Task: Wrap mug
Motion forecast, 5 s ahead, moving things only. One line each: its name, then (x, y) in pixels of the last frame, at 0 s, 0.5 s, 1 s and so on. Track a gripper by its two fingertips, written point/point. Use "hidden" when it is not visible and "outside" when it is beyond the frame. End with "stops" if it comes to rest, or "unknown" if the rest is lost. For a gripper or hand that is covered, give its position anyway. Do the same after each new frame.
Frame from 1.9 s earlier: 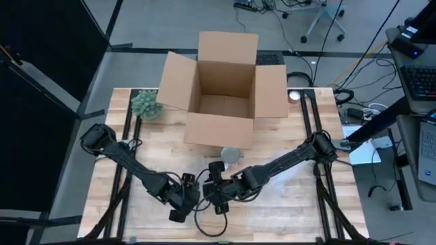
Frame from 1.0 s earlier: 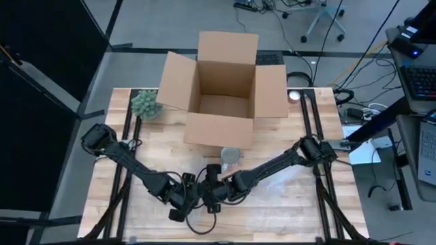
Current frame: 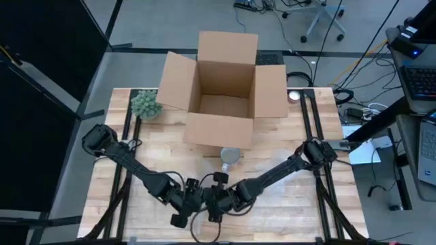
left gripper: (202, 197)/(200, 201) (204, 198)/(203, 202) (204, 198)/(203, 202) (204, 198)/(203, 202) (204, 198)/(202, 202) (202, 196)/(201, 202) (200, 193)/(197, 204) (199, 194)/(196, 207) (200, 194)/(196, 207) (199, 193)/(195, 206) (196, 187)/(192, 201)
right gripper: (204, 195)/(203, 200) (208, 198)/(207, 204) (214, 195)/(213, 205) (217, 192)/(217, 206) (208, 194)/(209, 207) (200, 196)/(202, 208) (200, 198)/(201, 205) stops

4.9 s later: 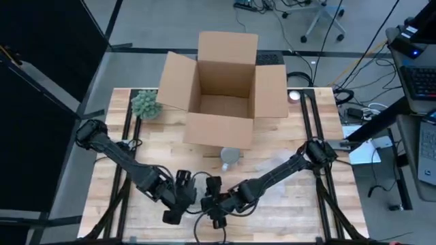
left gripper: (196, 189)/(192, 202) (196, 180)/(193, 197) (197, 184)/(195, 200) (198, 187)/(196, 204) (200, 189)/(197, 207) (199, 189)/(197, 205) (191, 195)/(189, 210) (198, 195)/(196, 213) (200, 197)/(198, 208) stops

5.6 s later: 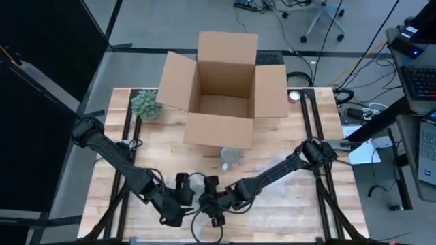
clear bubble wrap sheet: (200, 202) (200, 202) (200, 202) (202, 202) (202, 202) (201, 203) (199, 203) (197, 203) (193, 204) (187, 204) (185, 204)
left gripper: (195, 193)/(193, 209) (200, 192)/(198, 210) (202, 191)/(200, 208) (200, 196)/(199, 202) (200, 197)/(200, 201) (201, 199)/(200, 203) (198, 200)/(198, 204) (196, 202)/(195, 206) (182, 205)/(181, 209) (153, 210)/(152, 214) (149, 211)/(149, 215)

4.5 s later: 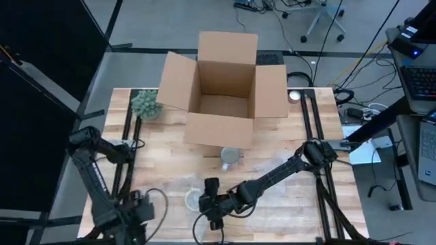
clear bubble wrap sheet: (187, 204) (185, 204) (187, 204) (189, 205) (191, 205) (195, 205) (198, 206) (198, 206) (196, 206) (193, 206) (191, 206)
left gripper: (153, 210)/(152, 214) (149, 211)/(149, 215) (166, 208)/(165, 212) (183, 205)/(182, 208) (194, 203)/(194, 206) (197, 201)/(197, 204) (199, 199)/(199, 203) (200, 199)/(200, 203) (196, 196)/(196, 202) (183, 200)/(183, 209) (178, 208)/(178, 215)

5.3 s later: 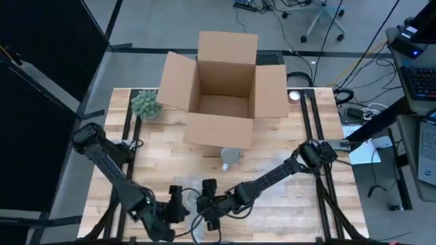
left gripper: (188, 210)/(188, 214) (191, 207)/(190, 212) (196, 206)/(195, 211) (197, 204)/(196, 209) (193, 203)/(192, 208) (190, 201)/(190, 206) (191, 198)/(191, 203) (193, 197)/(193, 202) stops
right gripper: (197, 201)/(198, 207) (197, 201)/(198, 207) (201, 196)/(202, 208) (197, 200)/(200, 211) (197, 200)/(198, 208) (196, 201)/(197, 206) (195, 201)/(197, 206) (196, 197)/(198, 206) (202, 190)/(204, 203) (199, 192)/(201, 205) (196, 194)/(198, 206)

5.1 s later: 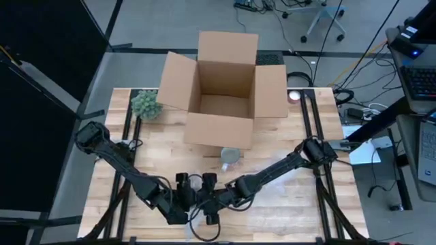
left gripper: (196, 195)/(196, 200) (196, 195)/(196, 200) (196, 195)/(196, 200) (196, 196)/(196, 202) (196, 196)/(196, 204) (196, 196)/(196, 207) (196, 195)/(196, 208) (197, 193)/(196, 206) (196, 183)/(196, 197) (202, 183)/(201, 197) (206, 184)/(206, 197)

